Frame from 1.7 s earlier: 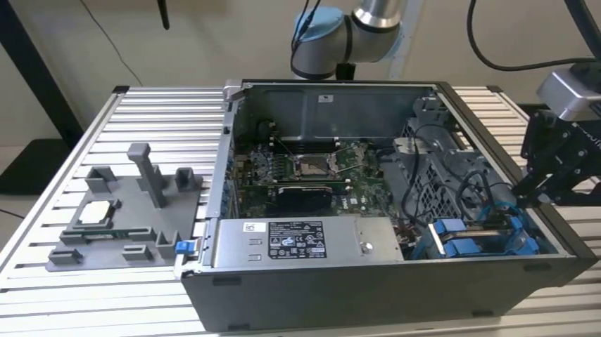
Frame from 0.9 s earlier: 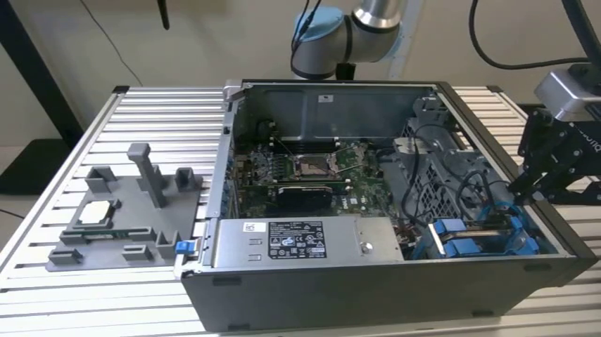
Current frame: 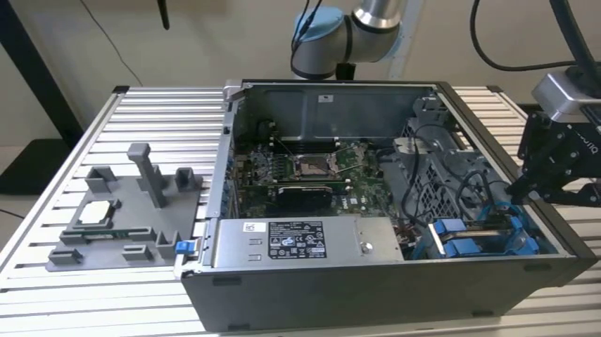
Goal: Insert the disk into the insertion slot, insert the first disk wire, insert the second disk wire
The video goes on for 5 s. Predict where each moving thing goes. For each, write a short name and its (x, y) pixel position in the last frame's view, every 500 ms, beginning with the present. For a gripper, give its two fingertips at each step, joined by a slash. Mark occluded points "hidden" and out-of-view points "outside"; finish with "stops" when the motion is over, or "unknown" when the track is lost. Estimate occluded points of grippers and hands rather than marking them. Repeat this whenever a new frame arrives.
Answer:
black disk wire: (483, 186) (483, 186) (482, 184) (482, 181) (481, 178) (480, 175) (475, 173) (470, 170) (465, 170) (460, 172) (458, 176)
gripper: (515, 189)/(522, 201) (516, 196)/(516, 196) (516, 196)/(516, 196) (517, 195)/(517, 195) (518, 190)/(518, 190) (515, 185)/(515, 185) (506, 180)/(506, 180) (495, 178)/(495, 178) (485, 178)/(485, 178) (478, 185)/(478, 185) (477, 193)/(477, 193)

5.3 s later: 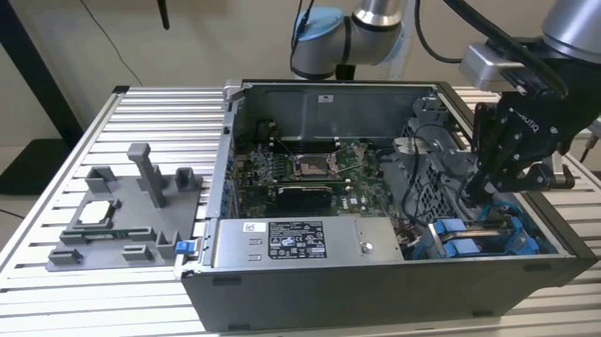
gripper: (476, 195)/(476, 195) (482, 196)/(482, 196) (481, 198)/(481, 198) (482, 200)/(482, 200) (482, 201)/(482, 201) (482, 204)/(482, 204) (480, 208)/(480, 208) (479, 211)/(479, 211) stops

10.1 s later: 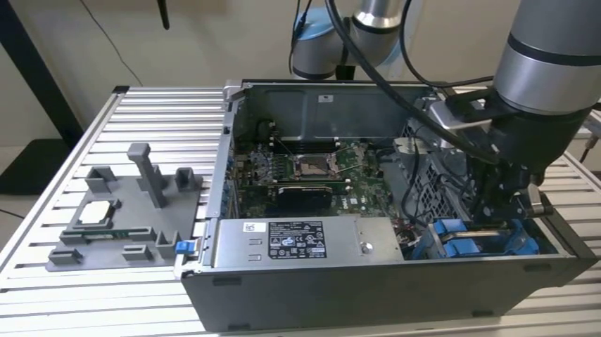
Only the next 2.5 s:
gripper: (480, 216)/(480, 216) (479, 217)/(479, 217) (478, 219)/(478, 219) (471, 179)/(506, 234) stops

